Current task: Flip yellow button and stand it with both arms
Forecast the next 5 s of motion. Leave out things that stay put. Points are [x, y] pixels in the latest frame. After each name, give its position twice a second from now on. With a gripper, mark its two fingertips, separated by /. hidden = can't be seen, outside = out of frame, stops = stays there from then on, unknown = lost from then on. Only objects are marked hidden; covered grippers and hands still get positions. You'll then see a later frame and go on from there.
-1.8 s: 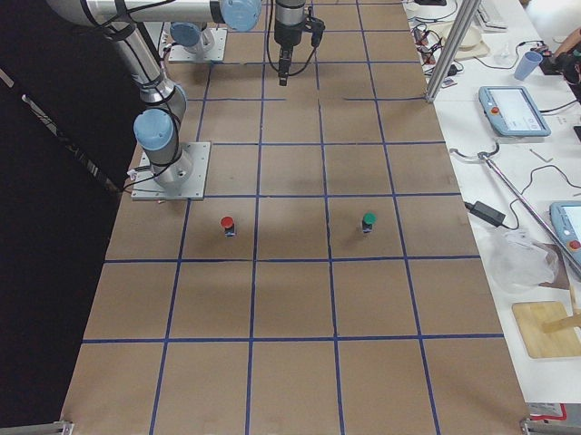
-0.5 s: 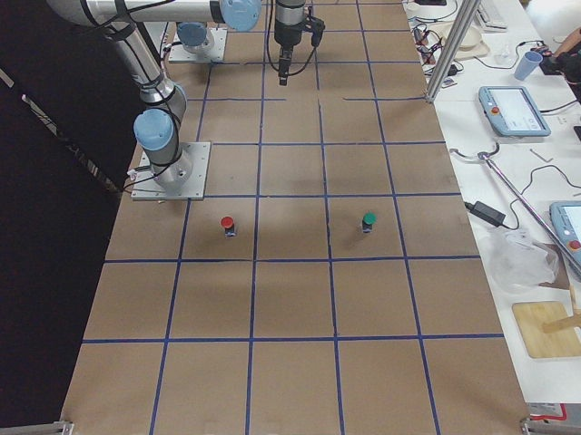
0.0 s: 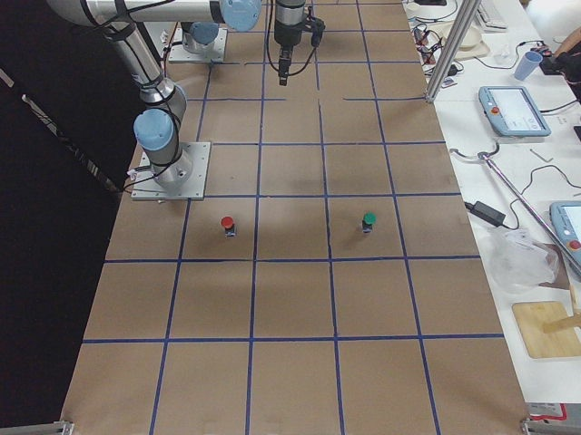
robot's left gripper: outside outside outside/[295, 4] outside/[295, 4] outside/[295, 4] [307, 1]/[295, 7] [304, 4]/[298, 7] outside/[301, 0] outside outside outside
robot's right gripper: [287, 67]/[283, 85] [287, 67]/[283, 85] [287, 67]/[283, 85] [287, 67]/[283, 85] [285, 64]/[283, 82] [287, 63]/[285, 81] [288, 64]/[285, 82] [287, 65]/[285, 83] [288, 64]/[285, 82] [295, 47]/[278, 66] [315, 34]/[291, 48]

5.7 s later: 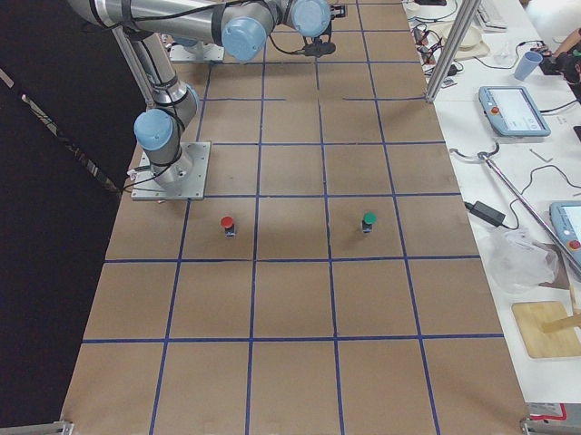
robot's right gripper: [337, 12]/[308, 14] outside outside outside outside outside outside outside outside outside outside/[314, 1]

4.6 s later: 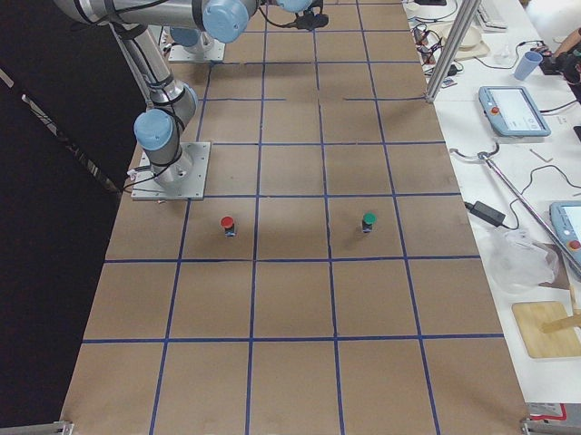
yellow push button: hidden hidden hidden hidden [289, 124] [289, 161] [289, 198] [292, 207] [296, 215] [299, 221] [300, 220]
robot's right gripper: outside [327, 9]/[314, 12] [316, 45]/[305, 51] [296, 80]/[291, 91] [293, 117]/[297, 127] [287, 162]/[296, 170] [285, 191]/[296, 197] [291, 210]/[302, 214] [293, 212]/[304, 216] [291, 213]/[304, 218] [287, 208]/[310, 218]

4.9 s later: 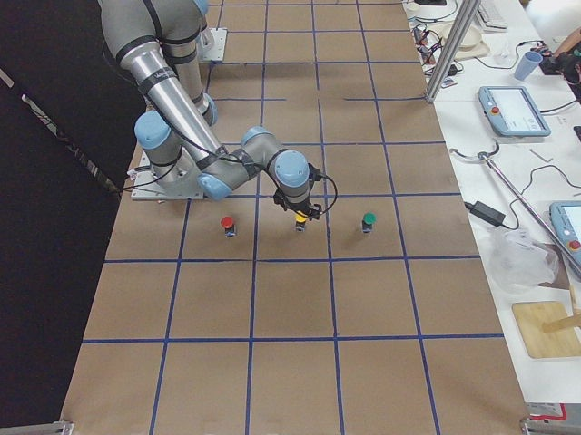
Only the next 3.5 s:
robot's right gripper: [287, 209]/[310, 219] [288, 183]/[306, 202] [299, 142]/[306, 167] [301, 86]/[295, 106] [291, 61]/[284, 78] [289, 64]/[282, 81] [289, 61]/[282, 78] [288, 58]/[282, 76]

